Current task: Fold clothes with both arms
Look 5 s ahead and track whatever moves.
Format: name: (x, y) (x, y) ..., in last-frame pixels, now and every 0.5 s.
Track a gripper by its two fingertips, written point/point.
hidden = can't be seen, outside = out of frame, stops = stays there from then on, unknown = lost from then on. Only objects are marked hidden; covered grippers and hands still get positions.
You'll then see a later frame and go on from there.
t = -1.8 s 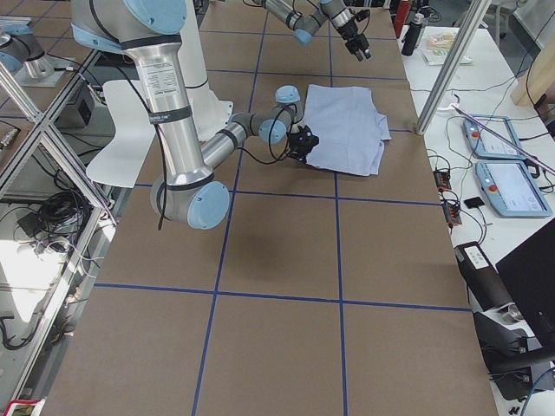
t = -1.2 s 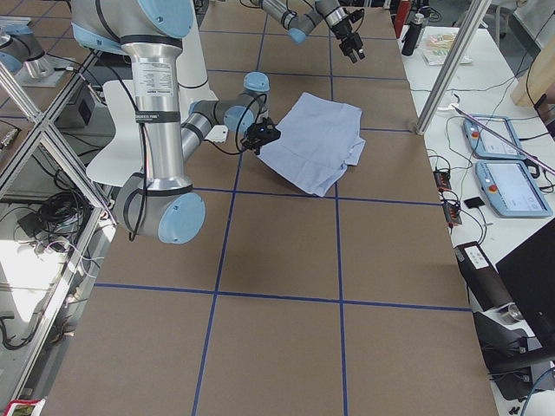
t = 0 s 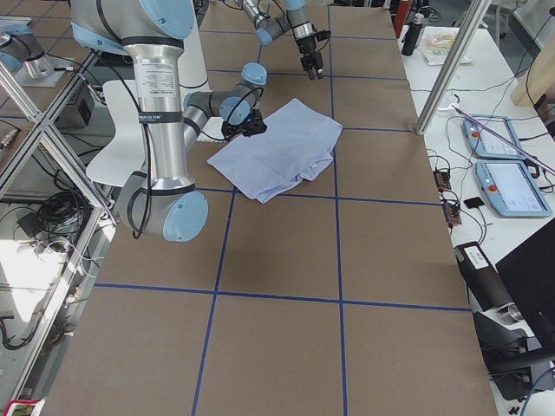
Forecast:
light blue shirt: (277, 150) (277, 150) (277, 150) (277, 150) (277, 150) (277, 149) (292, 142) (307, 135) (321, 128) (326, 128) (328, 128)
robot's left gripper: (307, 84)/(314, 85) (298, 91)/(302, 94) (292, 96)/(296, 99) (291, 99)/(294, 102) (292, 101)/(294, 103) (296, 101)/(296, 101) (319, 92)/(319, 92) (353, 92)/(353, 92) (370, 90)/(370, 90) (378, 90)/(379, 90) (385, 79)/(387, 83)
robot's right gripper: (280, 136)/(261, 144) (319, 149)/(303, 161) (332, 156)/(317, 169) (333, 158)/(318, 171) (333, 160)/(319, 172) (333, 161)/(318, 173) (334, 160)/(319, 173) (334, 157)/(319, 169) (334, 150)/(319, 163) (332, 147)/(319, 160) (326, 141)/(313, 154)

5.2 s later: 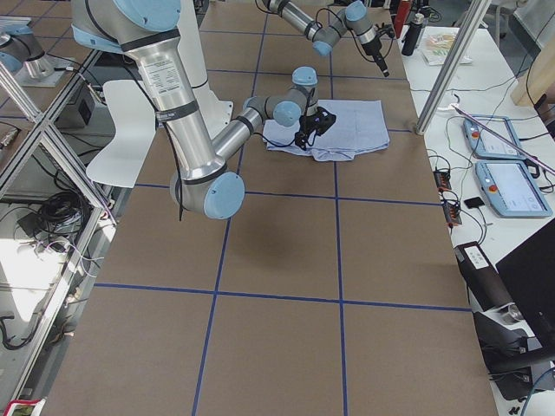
light blue shirt: (328, 128) (328, 128) (328, 128) (328, 128) (328, 128) (326, 129) (322, 130) (318, 131) (314, 132) stops
robot's left gripper: (384, 71)/(387, 77) (375, 67)/(378, 73) (373, 67)/(376, 73) (372, 67)/(376, 72) (372, 67)/(376, 72) (371, 68)/(374, 73) (352, 73)/(355, 76) (306, 82)/(311, 81) (267, 98)/(273, 99) (256, 102)/(261, 104) (252, 103)/(256, 105)
robot's right gripper: (319, 137)/(306, 150) (296, 133)/(280, 144) (283, 135)/(267, 145) (281, 137)/(265, 147) (277, 141)/(268, 147) (273, 143)/(273, 143) (270, 141)/(269, 141) (256, 140)/(256, 140) stops

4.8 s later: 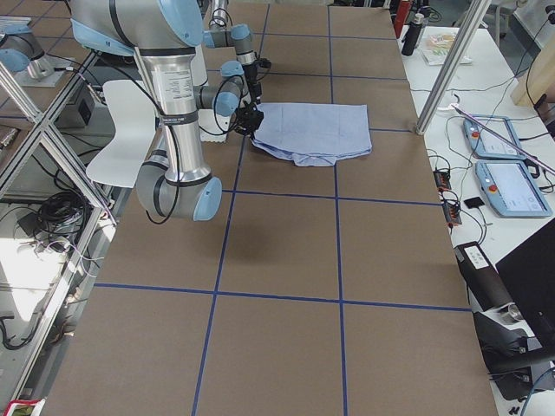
light blue shirt: (312, 133) (311, 132) (309, 131) (306, 129) (307, 126) (316, 125) (321, 126) (325, 127) (329, 128) stops
robot's left gripper: (253, 103)/(258, 105) (252, 105)/(255, 106) (253, 102)/(253, 102) (249, 80)/(249, 80) (274, 71)/(275, 71) (304, 71)/(304, 71) (328, 81)/(329, 81) (343, 90)/(343, 90) (349, 92)/(349, 92) (354, 86)/(359, 87) (350, 81)/(354, 83)
robot's right gripper: (253, 139)/(253, 139) (253, 138)/(253, 138) (253, 137)/(253, 137) (251, 125)/(251, 125) (284, 115)/(284, 115) (320, 114)/(320, 114) (344, 123)/(343, 123) (356, 129)/(356, 129) (361, 133)/(360, 134) (373, 129)/(361, 136) (380, 136)/(367, 147)

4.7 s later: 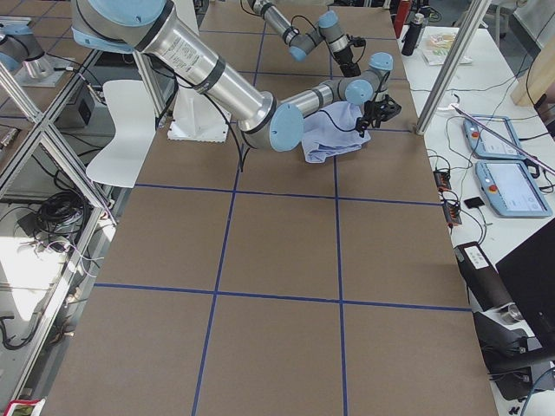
robot's left gripper: (354, 84)/(360, 85) (348, 78)/(349, 81) (347, 50)/(344, 54) (350, 16)/(343, 23) outside/(340, 4) outside outside outside outside stops
robot's right gripper: (376, 129)/(362, 137) (381, 144)/(369, 157) (387, 174)/(378, 191) (390, 221)/(386, 245) (382, 254)/(381, 285) (368, 270)/(373, 304) (357, 263)/(362, 295) (339, 262)/(342, 292) (336, 265)/(340, 295) (334, 266)/(338, 296) (336, 261)/(342, 290)

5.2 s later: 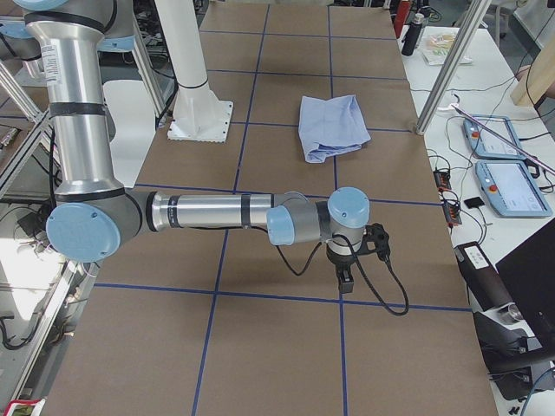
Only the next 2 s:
robot's right gripper: (334, 257)/(340, 287) (327, 254)/(333, 283) (324, 253)/(330, 282) (319, 249)/(325, 279) (319, 248)/(325, 277)

